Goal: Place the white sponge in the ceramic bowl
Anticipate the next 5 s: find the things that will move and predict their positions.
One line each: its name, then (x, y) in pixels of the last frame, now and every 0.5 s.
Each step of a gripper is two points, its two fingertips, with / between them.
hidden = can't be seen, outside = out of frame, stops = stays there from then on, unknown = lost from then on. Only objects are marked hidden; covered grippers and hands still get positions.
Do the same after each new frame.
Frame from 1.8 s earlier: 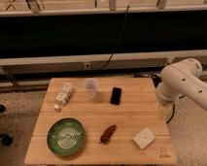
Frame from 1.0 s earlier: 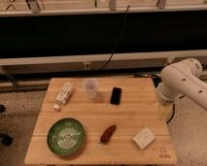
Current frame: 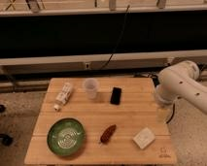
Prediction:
robot's right gripper: (158, 120)/(151, 97) (154, 128)/(145, 104) (149, 136)/(137, 113) (148, 142)/(135, 119) (146, 144)/(133, 122) (145, 146)/(133, 125) (146, 146)/(133, 125) stops

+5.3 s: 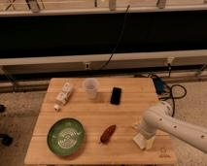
white sponge: (144, 138) (144, 138) (143, 137) (142, 136) (142, 134) (142, 133) (141, 132) (140, 130) (134, 128) (128, 127) (120, 128)
robot's right gripper: (146, 147)/(133, 127) (146, 147)/(133, 128) (142, 142)/(135, 132) (139, 137)/(138, 136) (139, 137)/(138, 135) (139, 136)/(138, 134) (138, 134)/(137, 133) (136, 132)/(135, 131) (132, 131)/(131, 130) (125, 130)/(124, 128) (115, 130)/(114, 129)

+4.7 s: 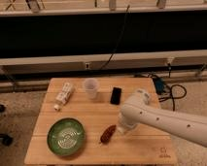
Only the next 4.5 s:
white sponge: (126, 127) (116, 129) (106, 131) (92, 131) (86, 132) (79, 132) (73, 132) stops
robot's right gripper: (123, 129)/(122, 128) (112, 130)/(111, 129) (99, 132)/(97, 131) (89, 132)/(88, 131) (85, 133)/(84, 132) (79, 135)/(78, 135) (69, 136)/(68, 136) (75, 138)/(63, 134) (81, 138)/(58, 130) (81, 137)/(58, 130)

